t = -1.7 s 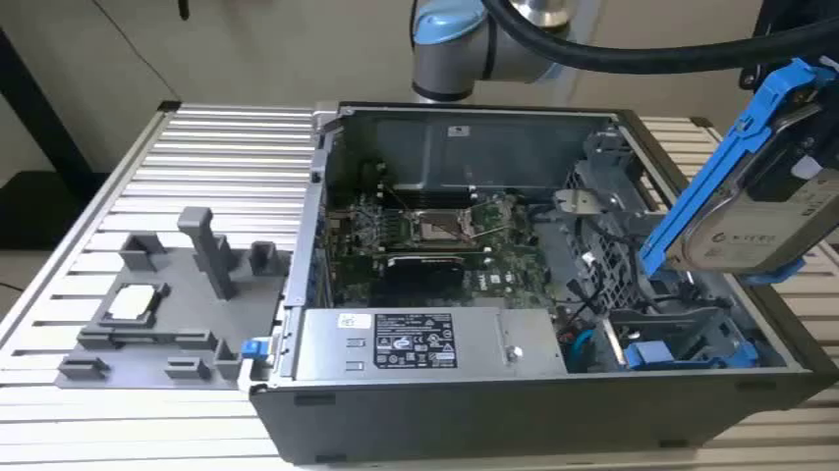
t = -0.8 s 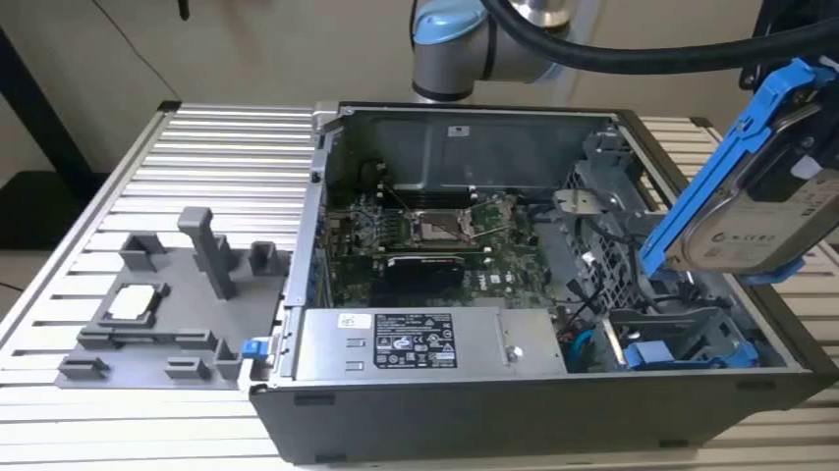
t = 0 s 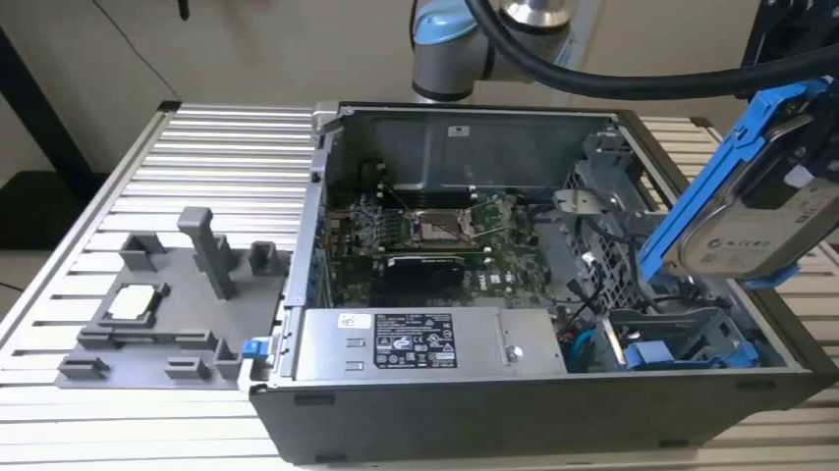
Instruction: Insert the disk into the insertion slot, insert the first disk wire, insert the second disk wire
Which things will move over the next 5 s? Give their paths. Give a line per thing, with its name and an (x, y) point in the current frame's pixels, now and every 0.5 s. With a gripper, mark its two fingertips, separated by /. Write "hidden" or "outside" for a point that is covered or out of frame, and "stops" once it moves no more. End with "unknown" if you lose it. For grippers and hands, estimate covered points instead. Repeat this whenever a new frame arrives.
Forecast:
hard disk in blue caddy: (776, 194) (772, 199) (767, 205) (763, 210) (758, 217) (751, 226) (744, 235) (737, 243) (732, 250) (728, 255) (724, 260)
gripper: (736, 180)/(758, 204) (733, 186)/(754, 210) (730, 190)/(751, 214) (727, 195)/(748, 219) (723, 202)/(743, 226) (717, 211)/(736, 235) (710, 221)/(729, 244) (704, 229)/(722, 253) (700, 234)/(717, 258) (696, 240)/(713, 264) (692, 245)/(708, 269)

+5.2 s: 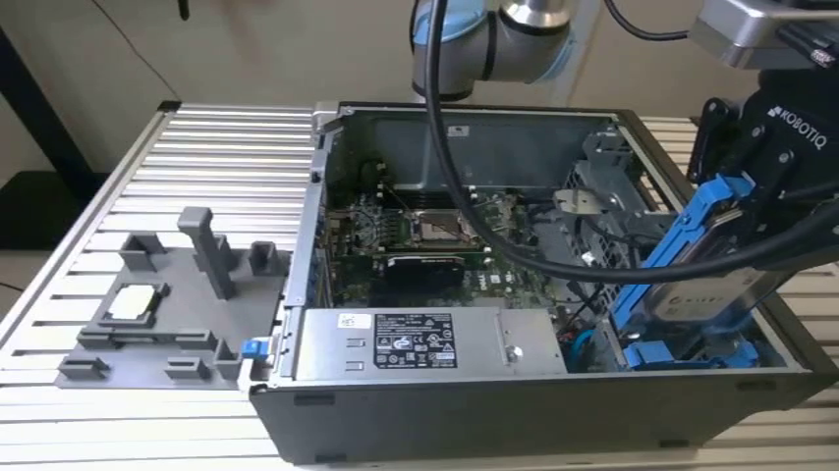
hard disk in blue caddy: (722, 262) (719, 265) (716, 269) (712, 275) (709, 280) (705, 285) (702, 290) (701, 291) (700, 293) (695, 302) (678, 323)
gripper: (691, 247)/(707, 271) (690, 251)/(706, 275) (690, 255)/(706, 279) (688, 260)/(704, 284) (683, 267)/(698, 290) (679, 271)/(694, 295) (675, 274)/(690, 298) (673, 277)/(687, 300) (673, 277)/(687, 300) (673, 277)/(687, 300) (670, 270)/(693, 307)

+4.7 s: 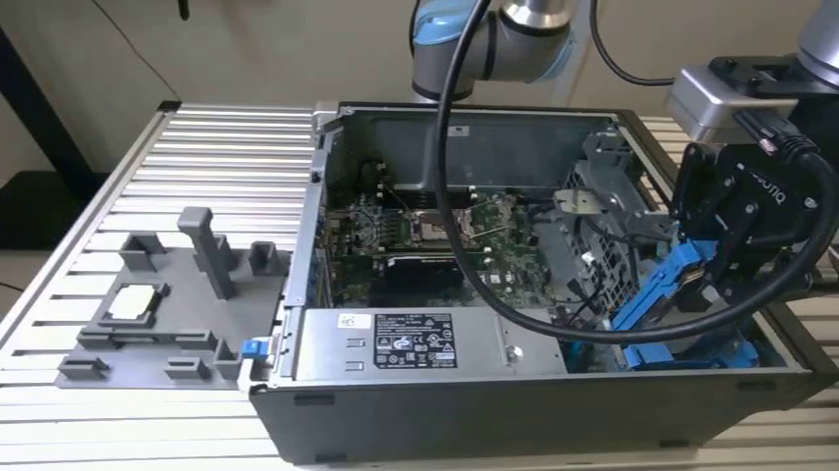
hard disk in blue caddy: (692, 306) (668, 335) (654, 352) stops
gripper: (673, 276)/(688, 301) (670, 270)/(693, 307) (678, 259)/(702, 297) (685, 250)/(710, 287) (695, 250)/(721, 287) (712, 249)/(740, 286) (720, 247)/(748, 284) (712, 241)/(740, 276) (706, 241)/(733, 276) stops

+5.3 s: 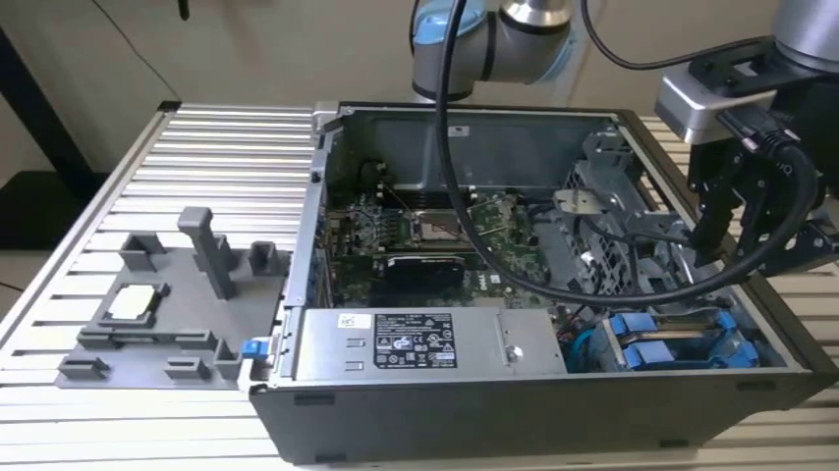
gripper: (701, 243)/(729, 277) (701, 243)/(728, 277) (704, 249)/(724, 273) (710, 256)/(717, 265) (710, 256)/(717, 265) (705, 258)/(711, 266) (705, 261)/(712, 269) (706, 264)/(712, 273) (706, 268)/(712, 276) (703, 273)/(710, 281) (702, 274)/(709, 283)

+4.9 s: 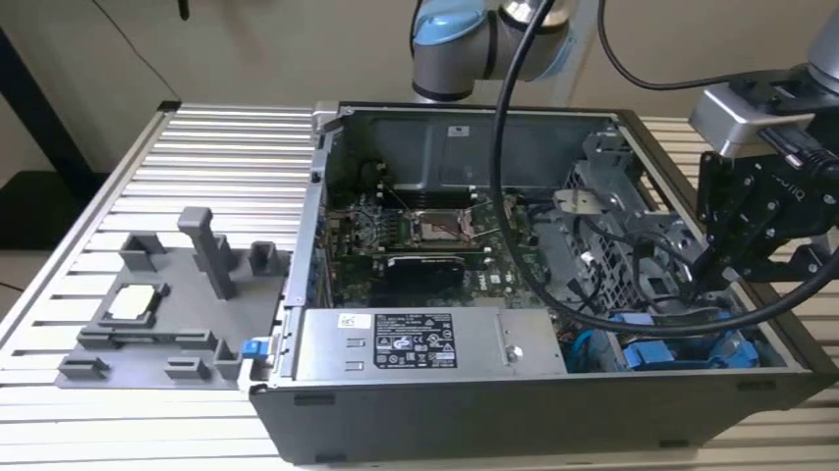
gripper: (702, 274)/(709, 283) (701, 275)/(708, 284) (699, 280)/(705, 289) (697, 284)/(703, 293) (698, 287)/(704, 296) (699, 292)/(705, 301) (699, 298)/(704, 306) stops

